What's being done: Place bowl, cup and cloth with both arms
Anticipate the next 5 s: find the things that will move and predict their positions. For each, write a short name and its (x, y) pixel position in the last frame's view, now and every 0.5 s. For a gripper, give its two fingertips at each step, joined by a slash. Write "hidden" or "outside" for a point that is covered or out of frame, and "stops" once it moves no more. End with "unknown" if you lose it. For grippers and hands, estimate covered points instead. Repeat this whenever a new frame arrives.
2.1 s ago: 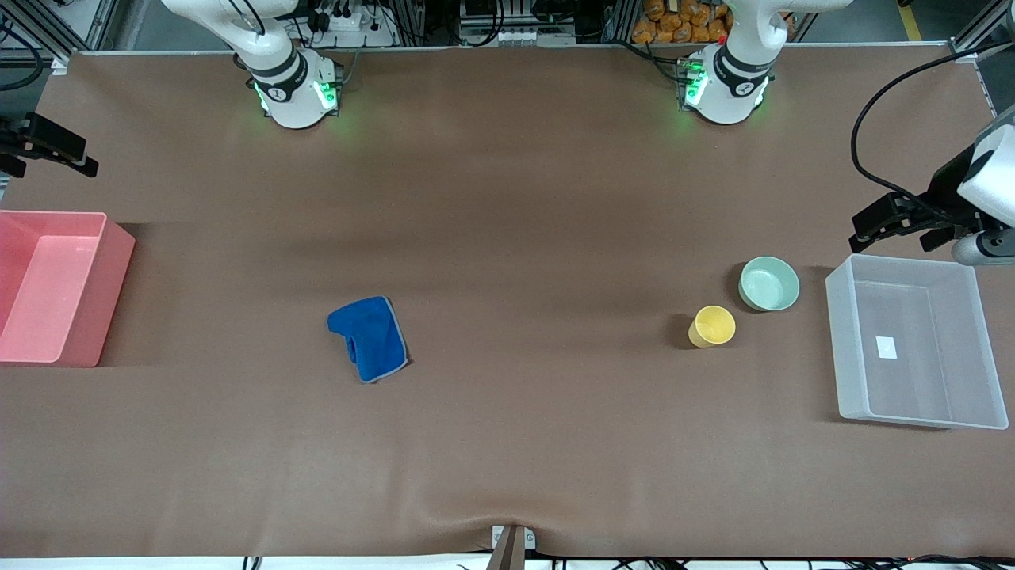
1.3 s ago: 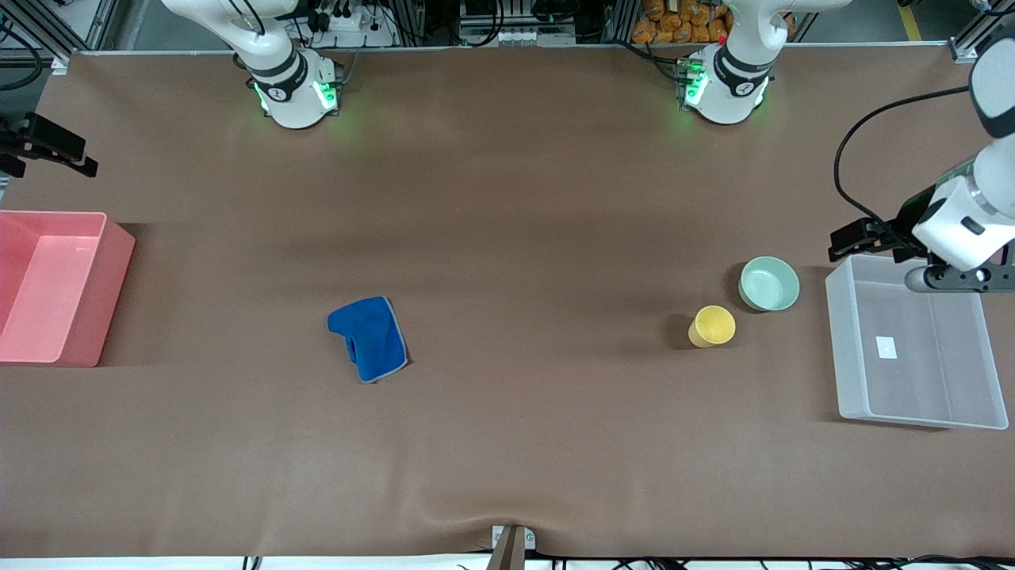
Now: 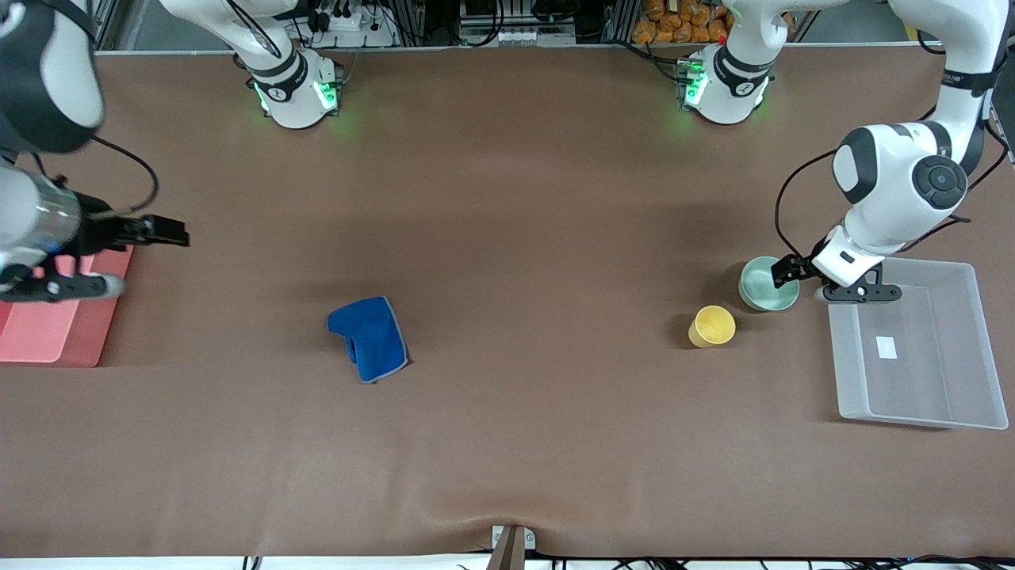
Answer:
pale green bowl: (769, 283) (766, 283) (764, 283) (781, 291) (853, 289) (912, 288) (894, 299) (884, 303) stops
blue cloth: (370, 337) (370, 337) (370, 337) (370, 337) (370, 337) (370, 337) (370, 337) (369, 337) (368, 337) (364, 334) (278, 318)
robot's left gripper: (778, 284)/(822, 284) (775, 290)/(814, 291) (776, 291)/(796, 291) (798, 297)/(799, 297) (898, 294)/(900, 294) (942, 297)/(944, 297) (919, 305)/(920, 305) (905, 309)/(908, 309) (905, 316)/(938, 324) (931, 318)/(980, 328) (828, 325)/(876, 326)
robot's right gripper: (128, 242)/(185, 238) (166, 271)/(217, 268) (237, 293)/(279, 294) (276, 317)/(312, 330) (311, 332)/(342, 354) (337, 334)/(366, 361) (344, 337)/(373, 364) (348, 341)/(376, 367) (352, 347)/(376, 370) (363, 358)/(367, 361) (303, 360)/(305, 361)

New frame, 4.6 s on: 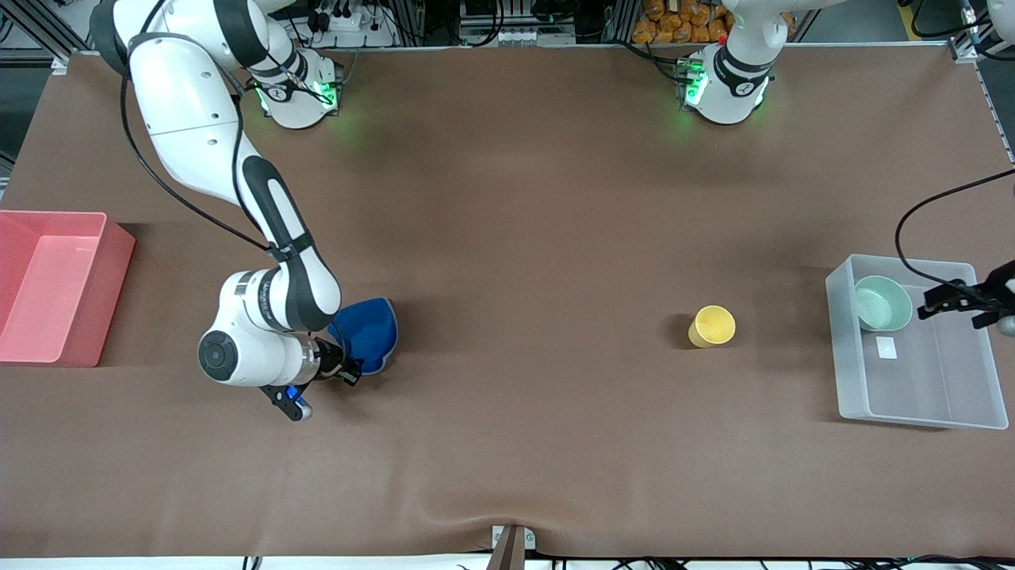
yellow cup: (712, 326) (712, 326) (712, 326) (712, 326) (712, 326) (762, 333) (827, 342) (891, 351) (903, 362) (895, 374) (893, 377)
blue cloth: (363, 334) (253, 313) (143, 291) (60, 268) (15, 242) (13, 249) (23, 266) (34, 284) (41, 289) stops
robot's left gripper: (920, 316)/(970, 324) (804, 326)/(850, 325) (750, 325)/(793, 324) (721, 329)/(759, 327) (723, 332)/(738, 331) (749, 339)/(750, 339) (878, 346)/(879, 345) (944, 345)/(945, 345) (917, 369)/(918, 369) (913, 377)/(914, 377) (892, 379)/(915, 380)
robot's right gripper: (362, 360)/(363, 361) (278, 355)/(279, 356) (175, 316)/(177, 317) (4, 272)/(7, 272) outside outside (18, 291)/(20, 291) (42, 295)/(44, 295) (50, 297)/(54, 297) (7, 305)/(45, 297) outside/(6, 273)

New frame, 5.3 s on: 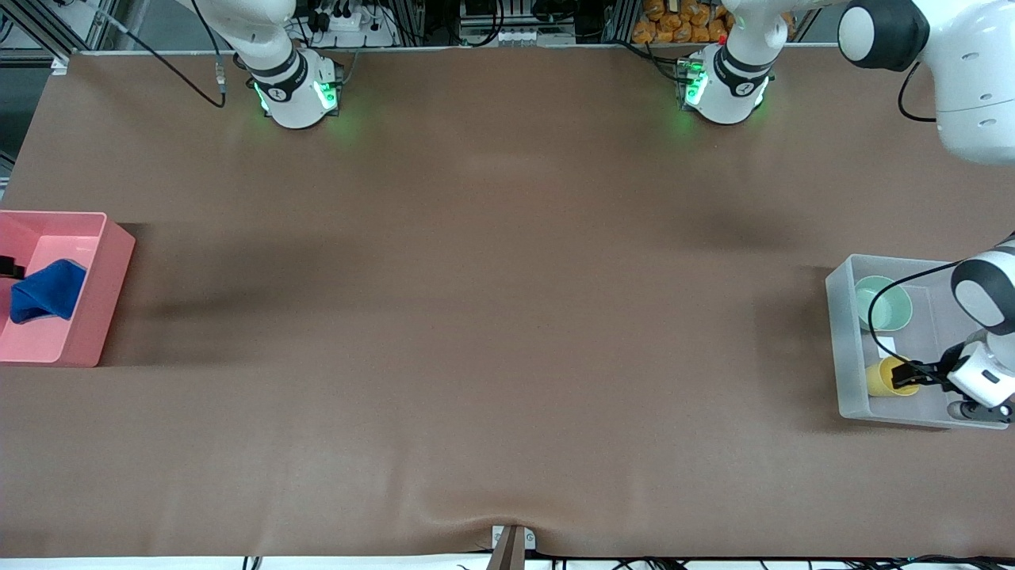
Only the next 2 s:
robot's left gripper: (898, 384)/(942, 386) (932, 360)/(986, 363) (870, 339)/(923, 334) (869, 282)/(926, 278) (879, 223)/(937, 221)
robot's right gripper: outside/(30, 271) (44, 263)/(104, 267) (78, 237)/(134, 243) (54, 194)/(116, 198) (39, 192)/(103, 195)

